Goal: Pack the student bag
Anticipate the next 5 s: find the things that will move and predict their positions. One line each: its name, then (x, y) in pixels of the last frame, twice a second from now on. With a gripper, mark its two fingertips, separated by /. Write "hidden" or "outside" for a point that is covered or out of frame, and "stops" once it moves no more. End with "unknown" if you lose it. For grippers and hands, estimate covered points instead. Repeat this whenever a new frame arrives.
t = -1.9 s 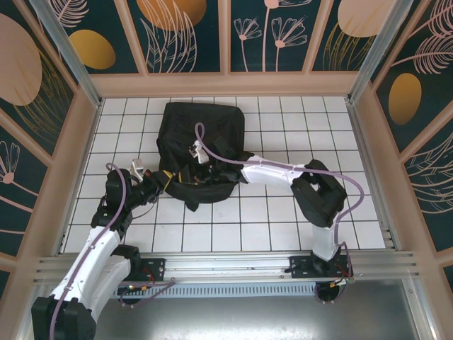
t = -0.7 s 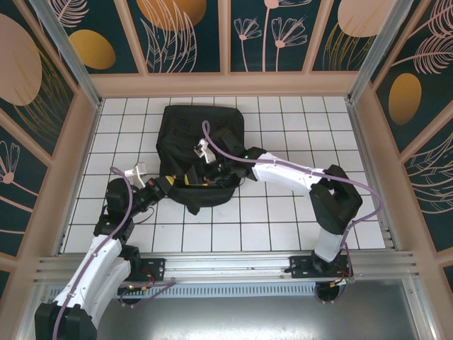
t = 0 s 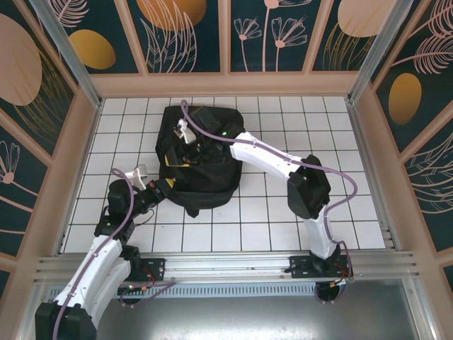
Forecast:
robot's left gripper: (171, 182)/(171, 182) (172, 182)/(172, 182) (173, 182)/(173, 182) (173, 182)/(173, 182) (173, 182)/(174, 182) (173, 184)/(174, 183) (174, 181)/(174, 181) (156, 171)/(163, 163) (168, 178)/(173, 172) (169, 171)/(173, 165) (173, 171)/(173, 170)
robot's right gripper: (167, 164)/(175, 164) (170, 170)/(178, 170) (170, 170)/(178, 170) (167, 171)/(175, 171) (169, 175)/(177, 174) (172, 176)/(173, 176) (182, 173)/(182, 173) (182, 175)/(183, 175) (181, 176)/(181, 176) (180, 177)/(181, 177) (180, 180)/(181, 180)

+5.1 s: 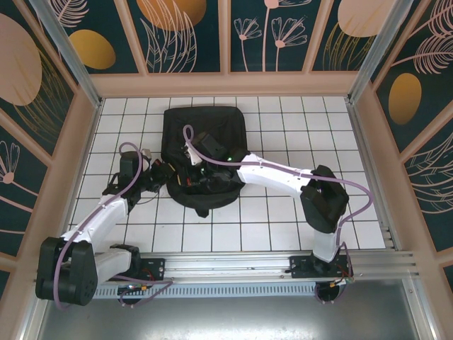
robot's left gripper: (172, 170)/(172, 170) (169, 172)/(170, 171) (167, 171)/(167, 171) (154, 176)/(161, 168) (163, 186)/(170, 178) (169, 185)/(169, 185) (168, 185)/(168, 185) (161, 184)/(162, 184) (160, 178)/(161, 178) (145, 178)/(160, 168) (141, 177)/(156, 169)
robot's right gripper: (180, 181)/(181, 181) (189, 190)/(189, 190) (199, 189)/(199, 189) (189, 186)/(189, 186) (171, 191)/(172, 191) (179, 193)/(179, 193) (193, 197)/(193, 197) (212, 194)/(213, 194) (229, 177)/(230, 177) (199, 193)/(199, 193) (186, 205)/(187, 205)

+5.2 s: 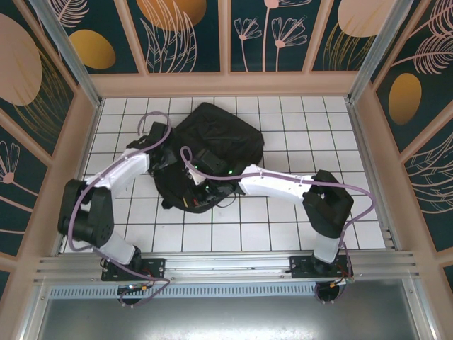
black backpack: (207, 157) (234, 163) (235, 162) (234, 162) (232, 162) (230, 162) (232, 165) stops
robot's left gripper: (154, 164)/(169, 157) (159, 145)/(172, 138) (176, 172)/(188, 165) (183, 174)/(183, 173) (177, 172)/(177, 172) (171, 172)/(172, 172) (179, 175)/(180, 174) (177, 176)/(185, 172) (174, 170)/(186, 164) (140, 129)/(168, 127) (114, 156)/(140, 149)
robot's right gripper: (187, 204)/(187, 204) (198, 185)/(198, 185) (195, 183)/(195, 183) (193, 186)/(194, 186) (203, 195)/(204, 195) (218, 198)/(219, 198) (215, 198)/(215, 198) (206, 204)/(209, 203) (218, 179)/(228, 178) (235, 122)/(265, 118) (302, 123)/(330, 127)

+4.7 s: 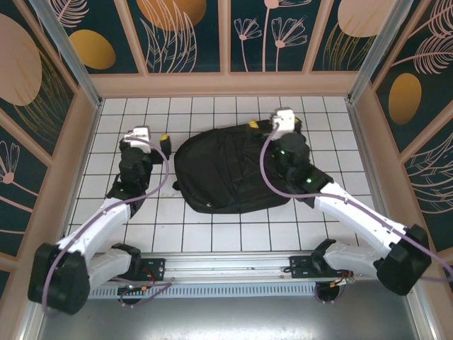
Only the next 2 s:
robot's left gripper: (134, 136)/(162, 135) (117, 166)/(142, 159) (117, 157)/(143, 152) stops
robot's right gripper: (255, 121)/(284, 117) (317, 143)/(342, 152) (310, 155)/(334, 161) (309, 154)/(332, 158) (305, 152)/(329, 156)

